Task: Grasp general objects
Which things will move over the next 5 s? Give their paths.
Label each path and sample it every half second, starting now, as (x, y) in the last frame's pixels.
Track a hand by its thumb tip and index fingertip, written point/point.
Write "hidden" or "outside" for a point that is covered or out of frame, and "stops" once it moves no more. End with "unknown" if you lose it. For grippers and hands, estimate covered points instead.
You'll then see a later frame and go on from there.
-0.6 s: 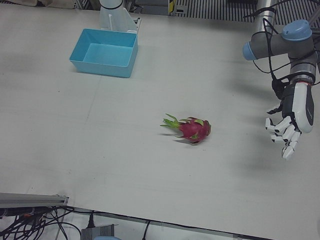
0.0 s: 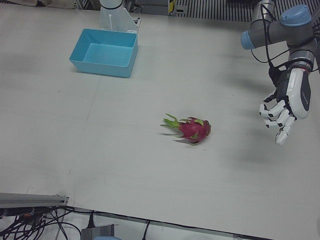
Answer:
white five-fingered robot hand: (263, 101)/(262, 104) (255, 98)/(244, 108) (246, 96)/(226, 112) (235, 98)/(213, 116) (222, 102)/(202, 120) (209, 107)/(191, 125) (197, 114)/(177, 134) (190, 119)/(169, 140) (192, 122)/(175, 140) (193, 122)/(178, 139) (193, 122)/(181, 137)

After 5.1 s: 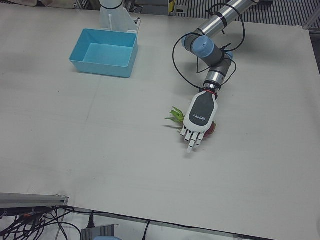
pink dragon fruit: (195, 125) (193, 122) (191, 119) (163, 95) (131, 67) (110, 42) (102, 33) (105, 40) (108, 47) (109, 49) (109, 49)
white five-fingered robot hand: (193, 122)/(182, 136) (191, 119)/(180, 131) (189, 116)/(178, 126) (160, 92)/(148, 101) (126, 65)/(114, 71) (107, 42)/(95, 45) (98, 37)/(87, 38) (99, 46)/(89, 48) (99, 56)/(91, 59) (131, 79)/(122, 85) (178, 109)/(167, 119)

